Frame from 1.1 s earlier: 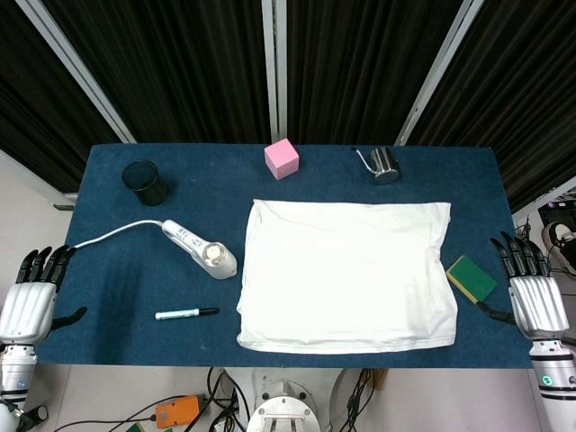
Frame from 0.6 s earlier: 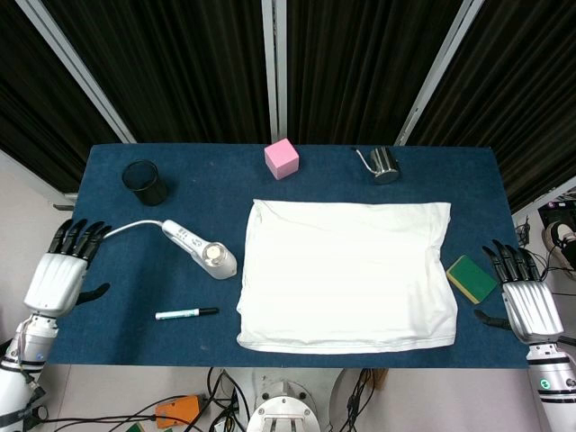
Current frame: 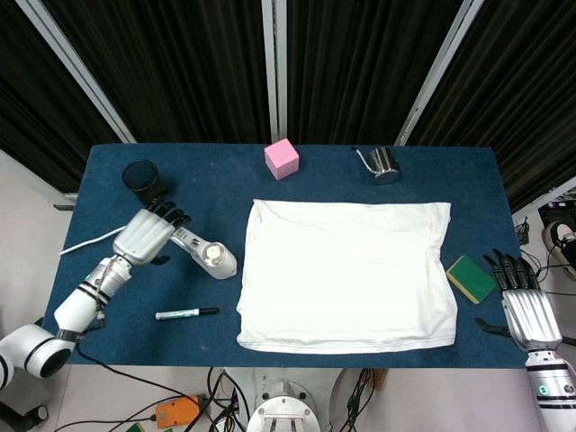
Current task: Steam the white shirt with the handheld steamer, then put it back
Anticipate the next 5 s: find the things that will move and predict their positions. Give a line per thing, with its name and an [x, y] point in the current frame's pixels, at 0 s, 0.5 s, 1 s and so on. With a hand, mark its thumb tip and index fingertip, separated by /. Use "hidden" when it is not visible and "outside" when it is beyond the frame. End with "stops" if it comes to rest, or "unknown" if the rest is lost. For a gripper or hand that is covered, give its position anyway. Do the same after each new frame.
white handheld steamer: [203, 251] [203, 251] [203, 251] [203, 251] [202, 252] [200, 254] [212, 255] [230, 256] [276, 273] [266, 261] [251, 252]
left robot hand: [169, 258]/[190, 219] [179, 254]/[198, 221] [183, 255]/[203, 225] [183, 261]/[203, 233] [185, 264]/[203, 242] [185, 264]/[197, 248] [197, 265]/[208, 251] [216, 266]/[226, 252] [264, 281]/[276, 267] [255, 271]/[267, 255] [239, 263]/[250, 247]
right robot hand: [475, 319]/[483, 255] [474, 320]/[481, 257] [473, 320]/[480, 257] [473, 320]/[480, 257] [473, 320]/[482, 257] [474, 320]/[483, 257] [455, 321]/[454, 271] [427, 322]/[409, 292] [425, 325]/[402, 304] stops

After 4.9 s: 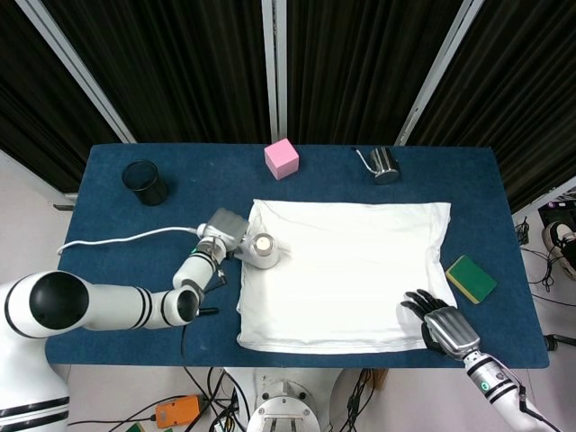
white handheld steamer: [244, 245] [270, 273] [265, 276] [242, 258] [267, 270] [285, 272] [263, 248] [231, 229] [193, 233] stops
left robot hand: [233, 257]/[243, 239] [257, 282]/[269, 267] [252, 285]/[265, 270] [230, 270]/[242, 253] [253, 280]/[267, 266] [271, 281]/[286, 267] [253, 259]/[262, 241] [222, 244]/[229, 224] [185, 251]/[189, 228] [182, 256]/[185, 225] [166, 252]/[164, 199]
right robot hand: [423, 324]/[400, 303] [423, 324]/[400, 303] [423, 324]/[401, 303] [423, 322]/[400, 301] [423, 321]/[400, 301] [423, 321]/[400, 301] [423, 321]/[400, 301] [425, 318]/[403, 297] [434, 308]/[411, 286] [437, 304]/[415, 280] [453, 294]/[439, 262]

